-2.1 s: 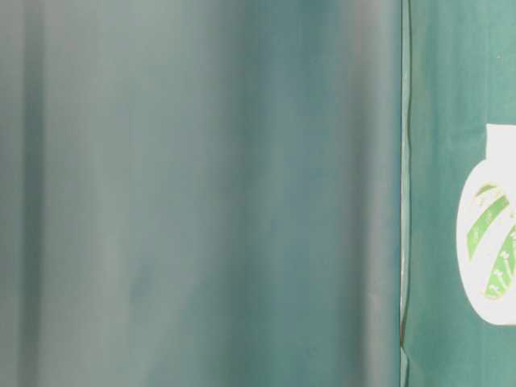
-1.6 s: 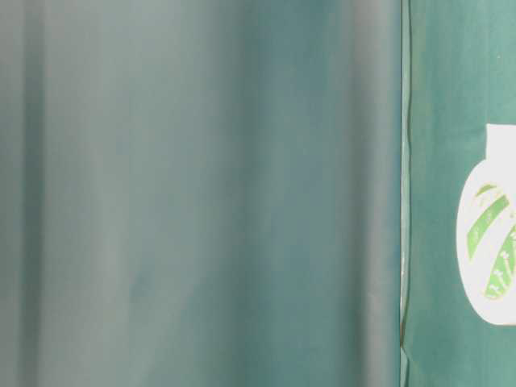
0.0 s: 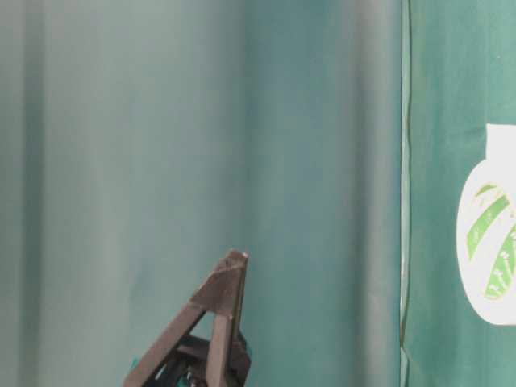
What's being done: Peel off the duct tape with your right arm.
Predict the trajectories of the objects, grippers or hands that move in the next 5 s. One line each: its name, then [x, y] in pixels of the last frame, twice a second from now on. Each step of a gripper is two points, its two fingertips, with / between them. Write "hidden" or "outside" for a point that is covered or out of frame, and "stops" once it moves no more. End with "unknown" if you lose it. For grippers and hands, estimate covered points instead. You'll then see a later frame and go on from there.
white duct tape roll: [502, 235] [502, 235] [502, 235] [502, 235] [502, 235] [502, 235] [502, 243] [502, 267] [394, 253] [295, 237] [246, 218]
left gripper: [244, 256]/[234, 251] [322, 269]/[304, 253] [415, 261]/[383, 244] [498, 256]/[462, 244] [514, 267]/[508, 250] [514, 268]/[514, 254] [514, 266]/[514, 259] [514, 272]/[514, 269] [405, 262]/[392, 258] [304, 253]/[279, 247] [260, 256]/[236, 241]

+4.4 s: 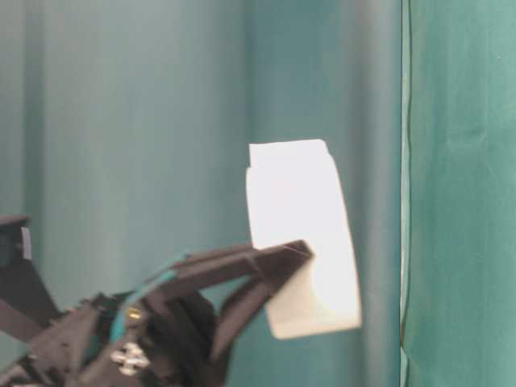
white duct tape roll: [303, 240] [254, 221] [205, 202] [218, 208] [235, 215] [235, 215] [237, 214] [242, 209] [246, 206] [249, 207] [251, 208]
left gripper: [311, 252]/[287, 248] [267, 255]/[243, 242] [224, 258]/[199, 235] [236, 265]/[211, 241] [255, 276]/[230, 250] [256, 277]/[231, 250] [258, 276]/[233, 250] [265, 275]/[239, 249] [272, 274]/[245, 249] [276, 280]/[249, 253] [280, 285]/[254, 258]
right gripper: outside outside outside [227, 0]/[224, 20] [226, 70]/[219, 94] [226, 104]/[214, 108] [217, 113]/[215, 109] [217, 112]/[216, 108] [217, 112]/[216, 108] [219, 116]/[218, 112] [221, 121]/[220, 116]

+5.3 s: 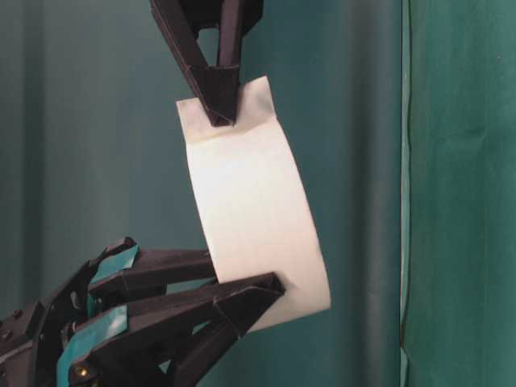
white duct tape roll: [254, 210] [257, 210] [256, 204] [256, 204] [262, 211] [267, 216] [267, 222] [268, 223] [272, 226] [273, 228] [277, 235]
left gripper: [284, 289]/[257, 261] [293, 290]/[265, 263] [290, 281]/[264, 256] [290, 281]/[264, 256] [303, 290]/[276, 265] [316, 292]/[288, 267] [316, 286]/[288, 264] [318, 288]/[289, 265] [313, 276]/[286, 260] [313, 277]/[285, 260] [315, 280]/[287, 264]
right gripper: [223, 125]/[222, 120] [220, 122]/[219, 117] [220, 108]/[219, 104] [220, 107]/[219, 103] [222, 129]/[221, 123] [217, 142]/[217, 135] [208, 162]/[210, 155] [211, 167]/[213, 160] [211, 176]/[213, 168] [212, 183]/[214, 175] [215, 202]/[216, 193]

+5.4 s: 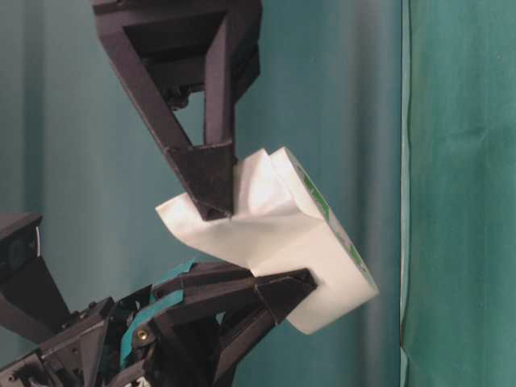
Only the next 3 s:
white duct tape roll: [280, 241] [279, 244] [279, 245] [282, 249] [294, 256] [336, 269] [378, 283]
left gripper: [316, 283]/[289, 267] [311, 277]/[285, 264] [312, 278]/[286, 265] [319, 289]/[292, 273] [331, 300]/[303, 283] [358, 311]/[332, 294] [386, 322]/[361, 304]
right gripper: [217, 219]/[218, 209] [215, 218]/[217, 208] [215, 217]/[217, 207] [214, 214]/[215, 205] [215, 209]/[215, 199] [215, 184]/[212, 174] [216, 159]/[209, 149]

